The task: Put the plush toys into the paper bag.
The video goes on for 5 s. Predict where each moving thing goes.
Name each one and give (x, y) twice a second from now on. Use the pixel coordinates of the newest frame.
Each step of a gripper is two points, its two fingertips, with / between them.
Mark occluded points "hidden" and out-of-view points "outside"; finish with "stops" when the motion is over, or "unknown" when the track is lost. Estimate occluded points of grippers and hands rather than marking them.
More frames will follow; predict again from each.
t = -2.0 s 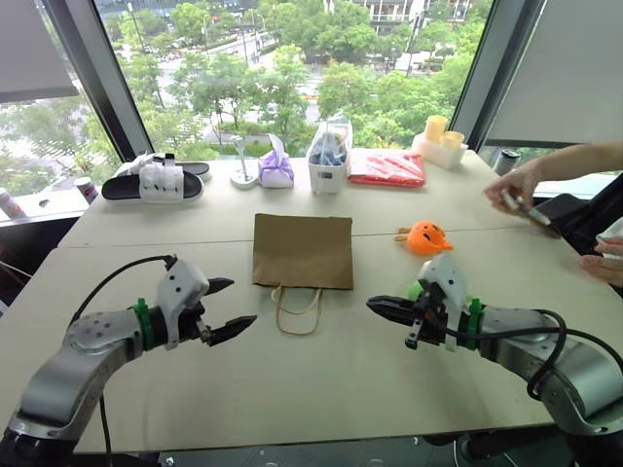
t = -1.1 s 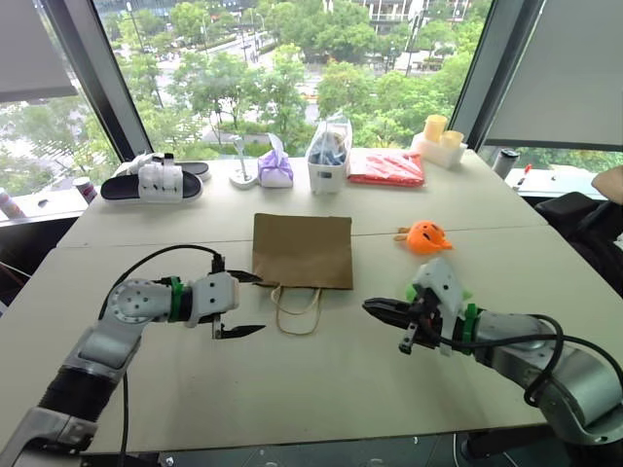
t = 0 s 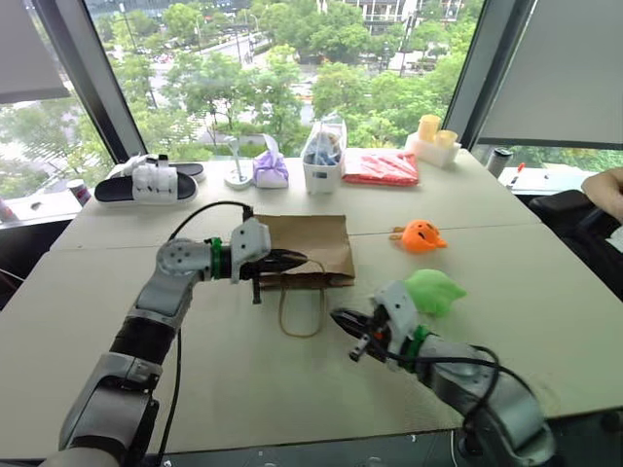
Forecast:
brown paper bag: (302, 252) (308, 263) (279, 233) (287, 263) (293, 261) (293, 259) (296, 260) (298, 260) (304, 265) (311, 267) (313, 268)
green plush toy: (432, 292) (428, 292) (422, 291) (427, 289) (431, 291) (434, 281) (364, 252) (311, 259) hidden hidden hidden
left gripper: (308, 257)/(308, 260) (315, 251)/(315, 255) (279, 105)/(280, 109) (302, 205)/(303, 208) (310, 204)/(311, 207) (307, 198)/(308, 201) (314, 199)/(315, 202) (334, 197)/(335, 201) (339, 194)/(340, 198) (344, 190)/(345, 193) (346, 186)/(347, 190)
right gripper: (330, 314)/(332, 311) (298, 288)/(301, 285) (293, 285)/(296, 282) (342, 268)/(345, 265) (393, 288)/(430, 267) (419, 288)/(438, 273) (351, 261)/(364, 247) (295, 267)/(306, 255) (328, 261)/(344, 244) (374, 248)/(402, 229) (389, 246)/(414, 226)

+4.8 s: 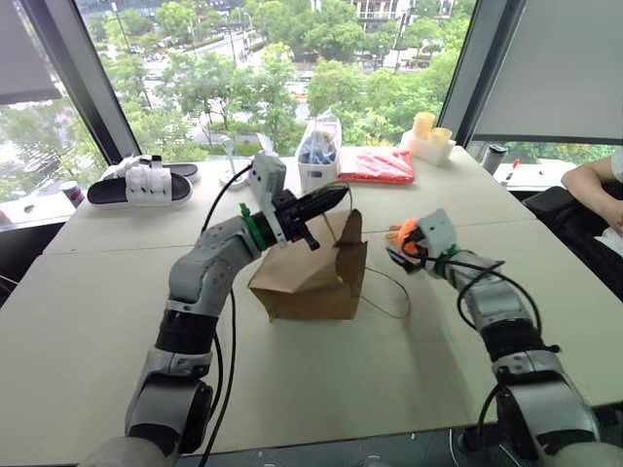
brown paper bag: (313, 269) (313, 267) (312, 266) (309, 264) (305, 263) (305, 263) (306, 264) (306, 263) (326, 242) (333, 245) (333, 247)
green plush toy: hidden hidden (323, 274) (322, 273) hidden hidden hidden hidden (339, 251) (335, 257) (333, 259)
orange plush toy: (415, 235) (416, 233) (417, 219) (367, 240) (335, 250) (323, 253) (321, 253) (321, 252) (335, 235) (339, 238) (338, 239)
left gripper: (348, 187)/(349, 191) (344, 185)/(345, 189) (339, 185)/(340, 188) (339, 183)/(340, 186) (330, 176)/(331, 179) (314, 175)/(315, 177) (309, 175)/(310, 178) (310, 173)/(311, 177) (307, 148)/(309, 151) (304, 183)/(305, 186) (298, 213)/(305, 220)
right gripper: (386, 248)/(412, 227) (393, 243)/(417, 225) (405, 226)/(422, 213) (360, 240)/(370, 232) (326, 251)/(334, 240) (343, 256)/(355, 235) (372, 271)/(390, 253) (383, 277)/(391, 272) (391, 208)/(393, 206) (396, 203)/(398, 201) (393, 223)/(401, 218)

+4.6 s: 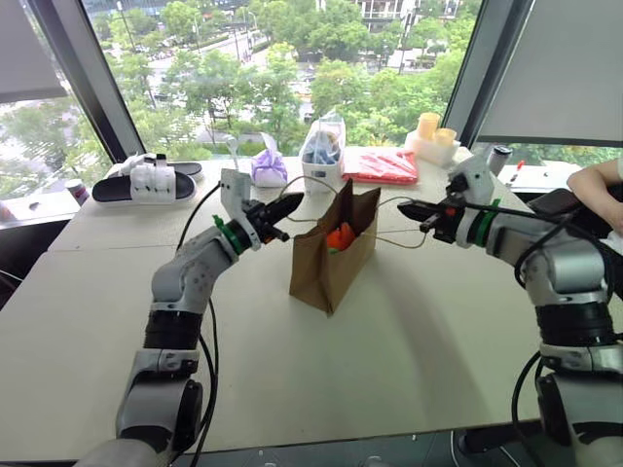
brown paper bag: (334, 247) (333, 246) (332, 246) (334, 246) (335, 245) (338, 244) (343, 241) (347, 240) (349, 244) (350, 256) (351, 269)
left gripper: (303, 194)/(304, 197) (297, 218)/(305, 226) (292, 242)/(307, 256) (293, 256)/(315, 275) (305, 253)/(330, 272) (314, 247)/(329, 257) (323, 237)/(325, 240) (331, 214)/(333, 218) (328, 226)/(330, 229) (324, 233)/(326, 236) (320, 240)/(321, 243)
right gripper: (397, 206)/(399, 204) (392, 227)/(402, 222) (387, 247)/(404, 239) (364, 246)/(366, 244) (345, 252)/(347, 249) (350, 254)/(352, 252) (404, 250)/(406, 248) (478, 256)/(480, 254) (477, 253)/(479, 250) (475, 251)/(477, 248) (472, 249)/(474, 246)

